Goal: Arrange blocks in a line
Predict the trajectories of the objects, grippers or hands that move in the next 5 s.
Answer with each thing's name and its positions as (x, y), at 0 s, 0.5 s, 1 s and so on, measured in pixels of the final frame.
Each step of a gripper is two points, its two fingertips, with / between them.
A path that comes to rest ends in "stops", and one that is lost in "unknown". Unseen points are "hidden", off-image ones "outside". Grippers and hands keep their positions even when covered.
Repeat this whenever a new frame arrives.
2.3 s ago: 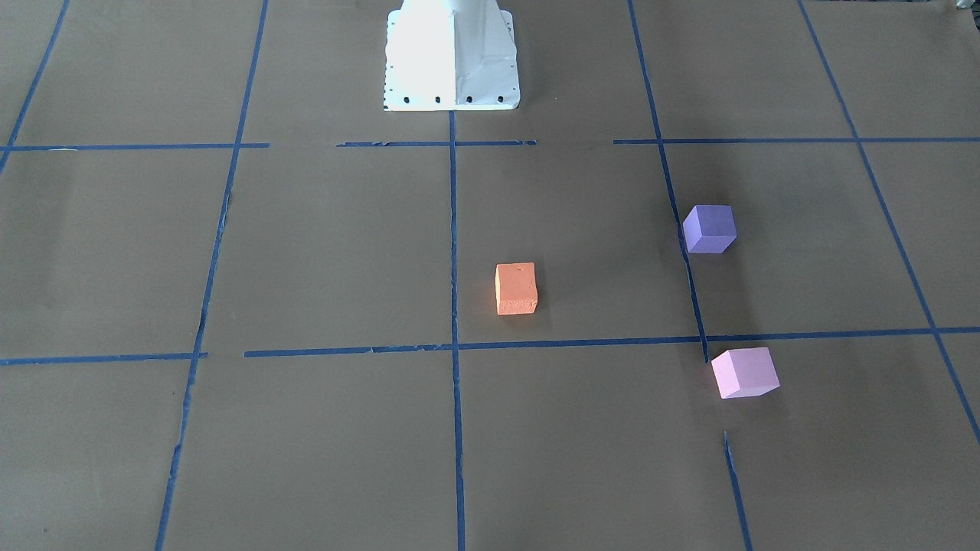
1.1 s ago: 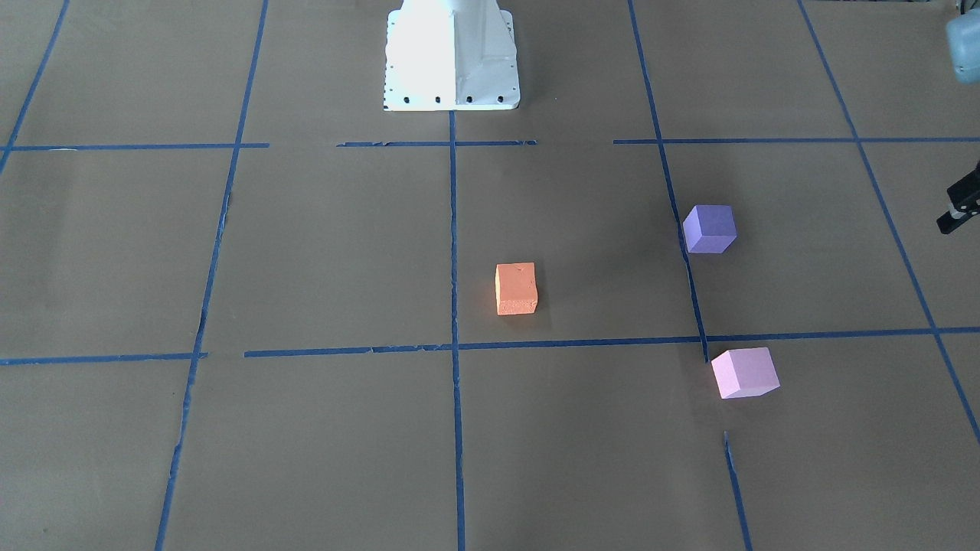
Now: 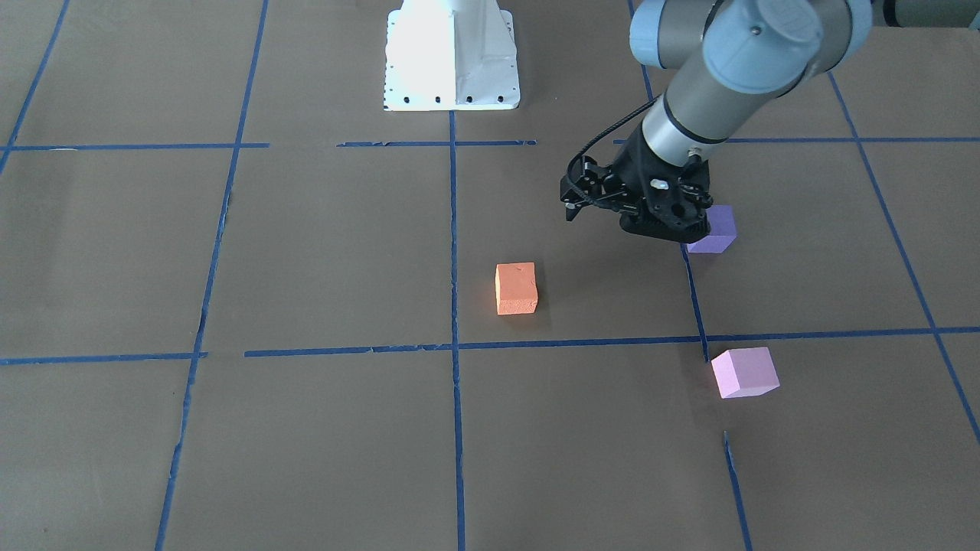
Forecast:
orange block: (516, 288) (516, 288) (516, 288) (516, 288) (516, 288) (516, 288) (560, 278) (610, 268) (655, 274) (698, 287) (720, 292)
robot's left gripper: (634, 229)/(573, 216) (566, 256)/(505, 253) (546, 270)/(490, 273) (543, 277)/(488, 282) (543, 290)/(489, 295) (534, 292)/(494, 296) (531, 283)/(501, 285) (607, 256)/(575, 256) (706, 282)/(675, 280) (732, 294)/(702, 293) (741, 297)/(711, 298)

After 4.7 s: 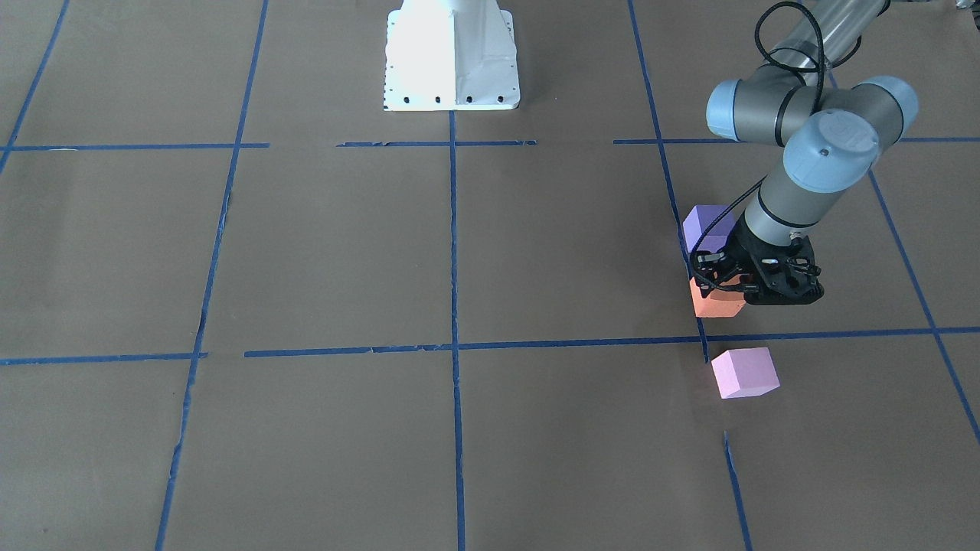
robot's left gripper: (735, 296)/(705, 296) (743, 296)/(714, 298) (746, 296)/(717, 298) (762, 295)/(710, 299) (767, 293)/(710, 295) (862, 284)/(796, 284) outside/(964, 273) outside outside outside outside

